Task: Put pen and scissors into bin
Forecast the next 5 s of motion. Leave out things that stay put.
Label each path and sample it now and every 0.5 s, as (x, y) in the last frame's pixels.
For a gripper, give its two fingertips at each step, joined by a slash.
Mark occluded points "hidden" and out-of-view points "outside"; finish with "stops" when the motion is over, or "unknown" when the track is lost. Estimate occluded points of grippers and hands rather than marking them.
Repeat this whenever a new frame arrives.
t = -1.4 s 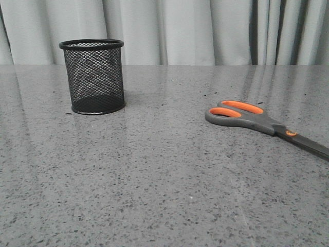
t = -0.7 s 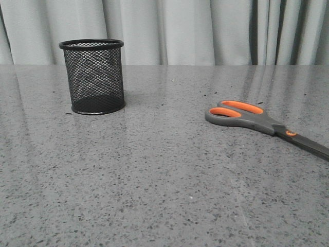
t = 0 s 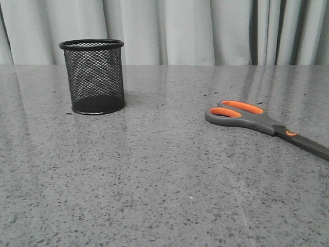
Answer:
pink pen: hidden hidden hidden hidden hidden hidden hidden (60, 2) (91, 13) (100, 27) (97, 47)

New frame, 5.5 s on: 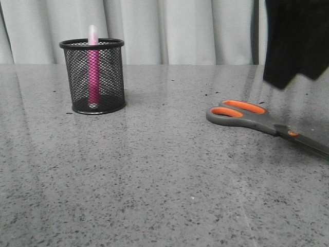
pink pen: (94, 67) (94, 67) (94, 67) (94, 67) (94, 67) (92, 67) (95, 66) (94, 64) (94, 62) (99, 63) (98, 64)
gray and orange scissors: (267, 126) (267, 126) (260, 115) (216, 44) (149, 3) (102, 12) (94, 22) (85, 21) (84, 11) (97, 15) (110, 35)
black mesh bin: (95, 76) (95, 76) (95, 76) (95, 76) (95, 76) (95, 76) (99, 74) (101, 74) stops
robot's right gripper: (272, 78)/(298, 71) (276, 118)/(301, 108) (266, 142)/(288, 135) (251, 108)/(260, 106) outside outside/(99, 1) (82, 23)/(92, 24) (73, 17)/(83, 18) (74, 5)/(84, 6) (84, 10)/(94, 11) (99, 29)/(109, 30)

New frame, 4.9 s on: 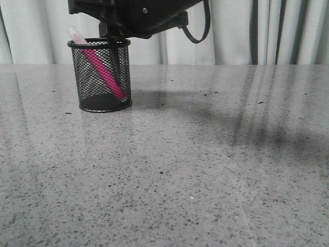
gray and orange scissors: (111, 35) (107, 35) (106, 36) (104, 37) (103, 40) stops
robot's right gripper: (101, 31)/(111, 32) (99, 28)/(108, 29) (98, 36)/(108, 36) (96, 33)/(106, 34) (94, 35)/(107, 37) (88, 32)/(111, 36) (86, 5)/(110, 11) outside outside stops

